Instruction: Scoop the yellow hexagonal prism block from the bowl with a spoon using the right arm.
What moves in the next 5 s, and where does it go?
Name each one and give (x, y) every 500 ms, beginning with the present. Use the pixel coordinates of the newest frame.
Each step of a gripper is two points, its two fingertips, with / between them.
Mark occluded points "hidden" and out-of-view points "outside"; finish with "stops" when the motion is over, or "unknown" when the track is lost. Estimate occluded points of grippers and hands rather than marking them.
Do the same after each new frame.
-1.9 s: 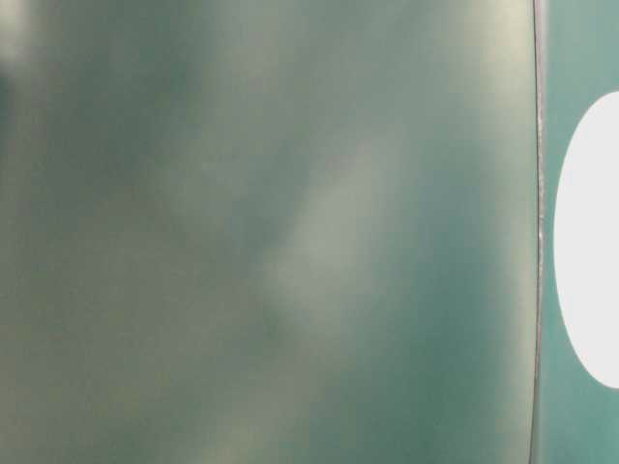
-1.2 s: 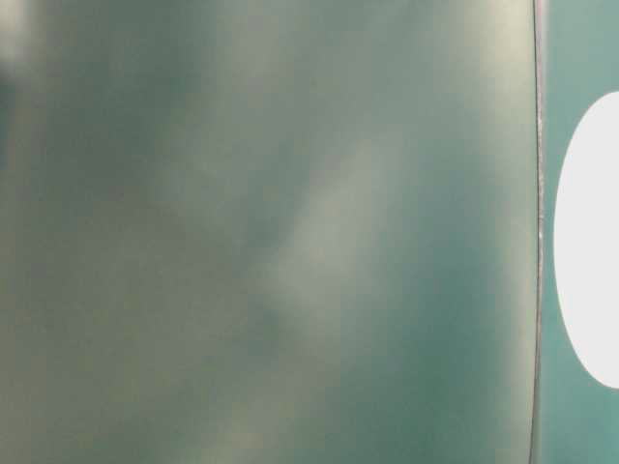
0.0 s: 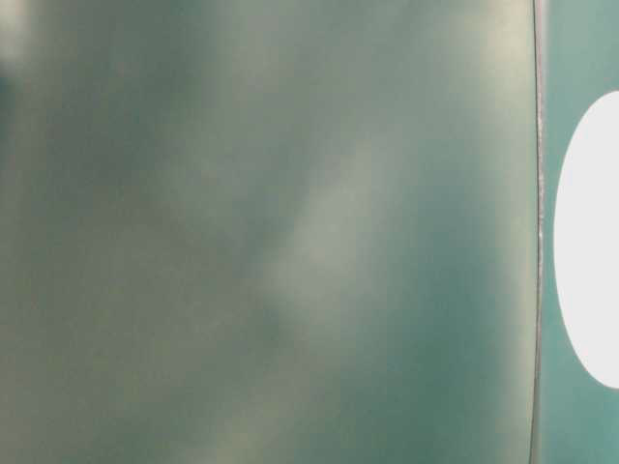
red plastic spoon: hidden hidden hidden hidden hidden hidden hidden (590, 48) (528, 55) (473, 57) (472, 52)
robot's right gripper: outside outside outside outside outside outside outside outside outside/(449, 22) (428, 8)/(428, 32) (435, 21)/(434, 44)

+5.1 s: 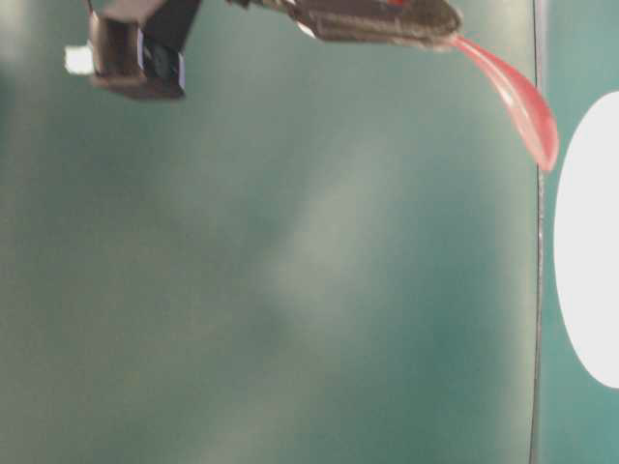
red plastic spoon: (478, 55) (503, 96) (530, 119) (557, 119) (585, 118) (599, 130) (591, 164) (589, 178) (570, 210) (532, 249) (432, 238)
robot's right gripper: (444, 28)/(442, 49) (481, 78)/(475, 93) (518, 93)/(508, 103) (562, 88)/(547, 97) (573, 94)/(557, 103) (590, 106)/(572, 113) (575, 156)/(559, 156) (569, 179)/(553, 178) (554, 197)/(538, 195) (510, 250)/(496, 243) (401, 230)/(397, 227)

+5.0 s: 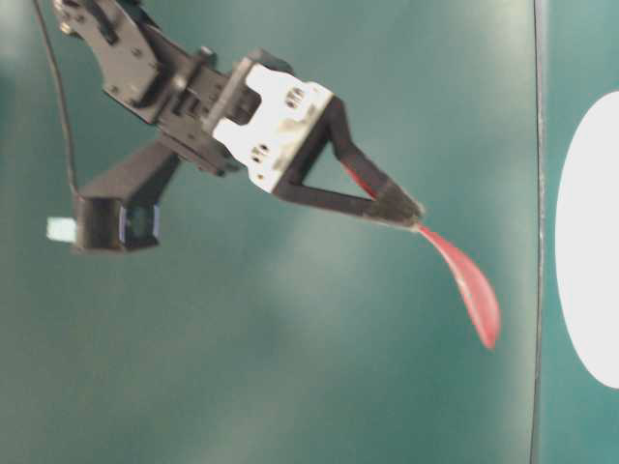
red plastic spoon: (432, 238) (430, 156) (416, 91) (444, 70) (480, 69) (513, 80) (546, 91) (578, 105) (601, 129) (611, 171) (606, 222)
robot's right gripper: (401, 230)/(397, 227) (399, 140)/(396, 147) (379, 57)/(380, 71) (399, 52)/(402, 61) (451, 52)/(450, 58) (462, 77)/(462, 79) (512, 76)/(508, 77) (560, 83)/(549, 83) (587, 119)/(573, 116) (609, 166)/(591, 160) (589, 235)/(574, 221)

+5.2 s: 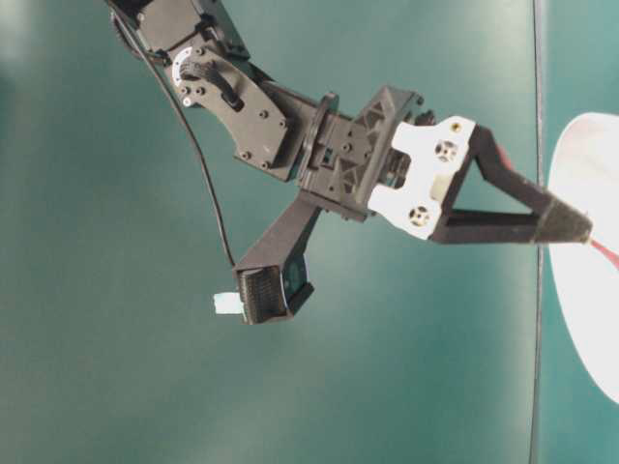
red plastic spoon: (598, 246) (586, 269) (553, 269) (517, 256) (494, 230) (470, 204) (447, 178) (438, 87) (452, 69) (488, 81) (520, 93)
white bowl: (590, 255) (586, 267) (590, 249) (592, 241) stops
robot's right gripper: (577, 256)/(563, 240) (561, 281)/(549, 262) (525, 279)/(517, 262) (483, 261)/(480, 246) (412, 255)/(416, 242) (407, 254)/(410, 242) (412, 173)/(415, 169) (385, 67)/(393, 74) (435, 38)/(439, 46) (460, 63)/(460, 67) (493, 78)/(488, 80)

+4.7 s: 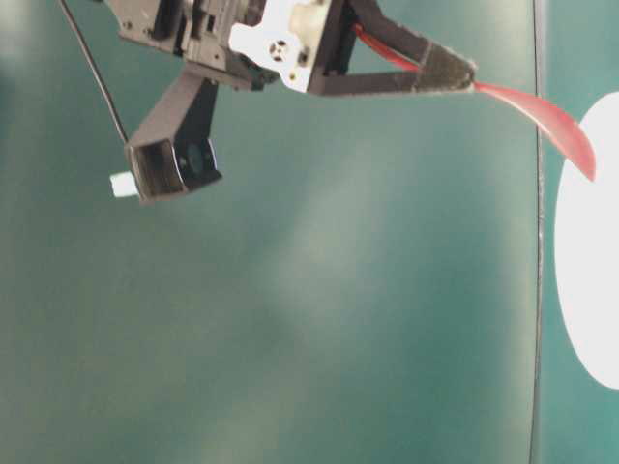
red plastic spoon: (494, 91) (535, 94) (569, 117) (599, 141) (608, 175) (603, 217) (610, 231) (616, 245) (616, 260) (615, 265) (615, 246)
white bowl: (592, 241) (592, 241) (592, 241) (592, 241) (592, 241) (592, 243) (591, 251) (589, 260) (586, 266) (586, 268) (589, 256)
robot's right gripper: (464, 72)/(464, 75) (511, 77)/(504, 79) (564, 106)/(551, 104) (586, 141)/(570, 135) (592, 185)/(575, 176) (579, 229)/(563, 216) (598, 241)/(580, 227) (602, 252)/(583, 236) (607, 259)/(587, 243) (601, 266)/(582, 249) (615, 249)/(593, 234)

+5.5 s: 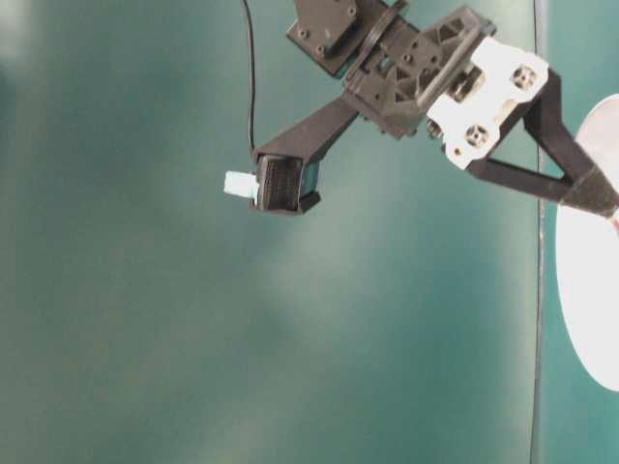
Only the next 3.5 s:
red plastic spoon: (615, 224) (599, 202) (572, 183) (504, 173) (435, 164) (409, 170) (384, 181) (359, 175)
yellow hexagonal block: hidden hidden (592, 268) (519, 261) (445, 255) (417, 260) (390, 270) (364, 265)
robot's right gripper: (606, 222)/(586, 210) (589, 194)/(571, 185) (559, 165)/(545, 161) (459, 148)/(457, 148) (398, 136)/(399, 141) (388, 143)/(388, 147) (360, 158)/(360, 163) (326, 147)/(330, 153)

